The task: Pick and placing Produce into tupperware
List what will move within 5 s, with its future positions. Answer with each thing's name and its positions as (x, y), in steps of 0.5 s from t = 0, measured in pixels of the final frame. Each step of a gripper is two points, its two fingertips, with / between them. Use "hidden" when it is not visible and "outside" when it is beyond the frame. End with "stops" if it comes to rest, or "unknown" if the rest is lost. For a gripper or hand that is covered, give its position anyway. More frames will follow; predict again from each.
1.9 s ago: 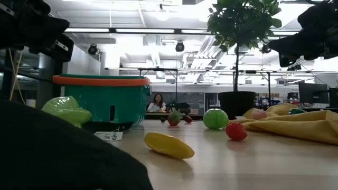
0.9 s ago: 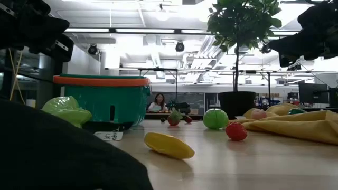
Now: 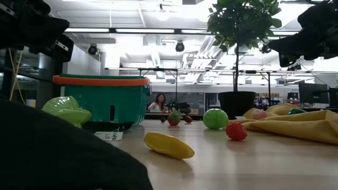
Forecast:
robot's left gripper: (63, 6)/(63, 6) (64, 6)/(63, 6) (63, 6)/(63, 6) (63, 6)/(63, 6) (64, 6)/(63, 6) (63, 6)/(63, 6) (64, 7)/(64, 7) (64, 7)/(64, 7) (66, 6)/(66, 6) (66, 6)/(66, 6) (73, 11)/(73, 11)
robot's right gripper: (268, 47)/(268, 47) (268, 47)/(268, 47) (268, 47)/(268, 47) (268, 47)/(268, 47) (268, 47)/(268, 47) (267, 33)/(267, 33) (266, 15)/(266, 15) outside outside outside outside

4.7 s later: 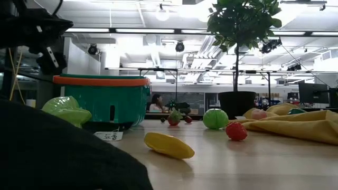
robot's left gripper: (68, 8)/(68, 8) (75, 13)/(75, 13) (75, 19)/(75, 19) stops
robot's right gripper: outside outside (316, 4)/(316, 4) outside outside outside outside outside outside outside outside

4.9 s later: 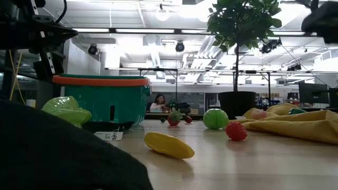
small red toy fruit: hidden hidden hidden hidden hidden hidden hidden hidden hidden (258, 47) (232, 41)
robot's right gripper: outside outside outside outside outside outside outside outside (335, 87)/outside (276, 53)/(288, 63) (216, 32)/(223, 43)

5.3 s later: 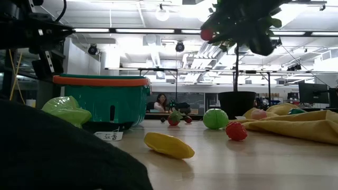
small red toy fruit: (207, 34) (194, 30) (189, 27) (181, 30) (172, 34) (166, 34) stops
robot's left gripper: (70, 13)/(70, 13) (71, 15)/(71, 14) (87, 8)/outside (110, 10)/outside (123, 16)/(122, 5) (145, 14)/(144, 3) (154, 13)/(154, 1) (156, 20)/(157, 9) (156, 19)/(157, 9) (166, 19)/(167, 8) (167, 19)/(168, 8)
robot's right gripper: (201, 32)/(206, 42) (189, 28)/(193, 37) (185, 25)/(188, 34) (180, 25)/(183, 34) (167, 31)/(170, 40) (163, 32)/(166, 41) stops

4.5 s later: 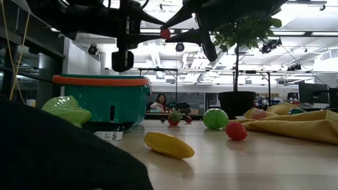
small red toy fruit: (165, 33) (165, 33) (165, 33) (165, 33) (165, 34) (164, 38) (162, 35) (155, 37) (133, 54) (117, 70) hidden
robot's left gripper: (166, 19)/(167, 8) (167, 19)/(168, 8) (167, 20)/(168, 10) (168, 17)/(168, 14) (168, 16)/(168, 16) (167, 18)/(167, 18) (166, 15)/(166, 15) (156, 16)/(156, 16) (124, 39)/(124, 39) (105, 60)/(105, 60) (105, 63)/(106, 60)
robot's right gripper: (161, 31)/(164, 40) (161, 31)/(164, 40) (161, 30)/(164, 40) (161, 30)/(164, 39) (161, 30)/(164, 40) (159, 26)/(166, 43) (158, 21)/(165, 39) stops

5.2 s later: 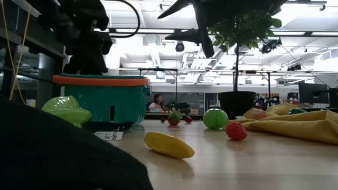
robot's left gripper: (103, 66)/(105, 59) (102, 68)/(106, 57) (105, 47)/(106, 34) outside outside outside outside outside outside stops
robot's right gripper: (158, 19)/(164, 38) (157, 16)/(163, 36) (175, 1)/(180, 23) (207, 1)/(215, 26) (243, 8)/(257, 34) (243, 18)/(259, 34) (237, 53)/(258, 65) (227, 90)/(252, 98) (221, 111)/(247, 117) (222, 122)/(249, 126) (224, 127)/(251, 130)

